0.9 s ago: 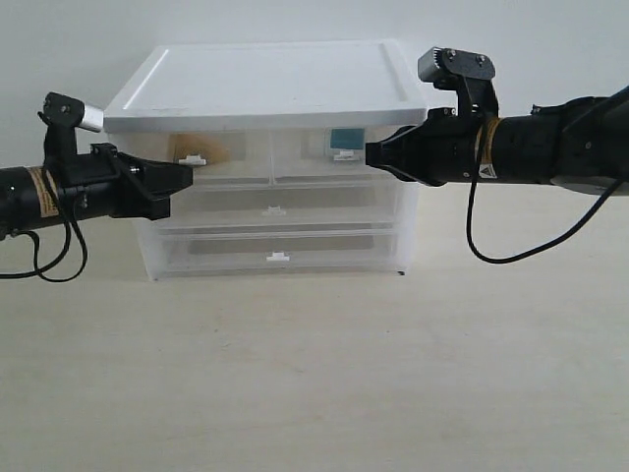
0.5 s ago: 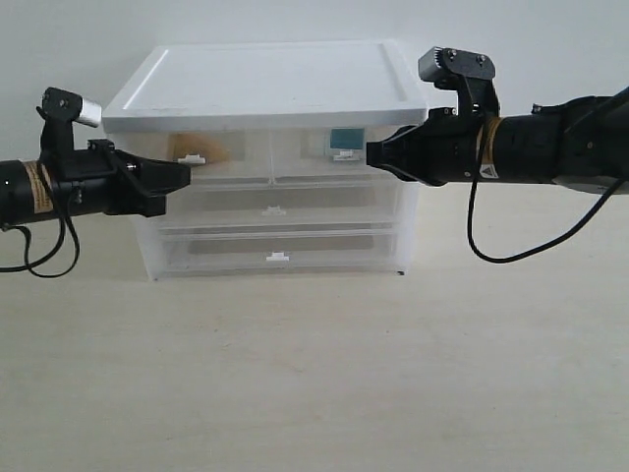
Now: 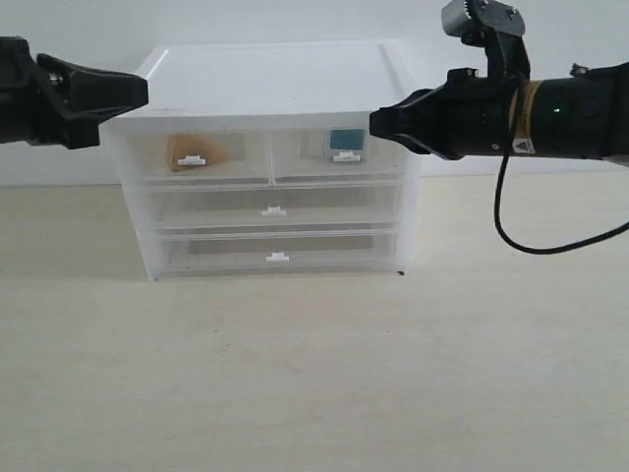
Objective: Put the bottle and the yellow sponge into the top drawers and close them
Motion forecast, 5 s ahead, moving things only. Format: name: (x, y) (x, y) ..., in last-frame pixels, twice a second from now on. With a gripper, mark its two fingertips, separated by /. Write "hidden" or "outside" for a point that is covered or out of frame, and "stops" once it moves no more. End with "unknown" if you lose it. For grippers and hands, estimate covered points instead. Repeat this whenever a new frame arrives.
robot's left gripper: (146, 89)/(149, 90) (13, 43)/(17, 44) outside outside stops
robot's right gripper: (372, 123)/(372, 123) (426, 93)/(426, 93) (548, 78)/(548, 78) outside outside outside outside outside outside outside outside

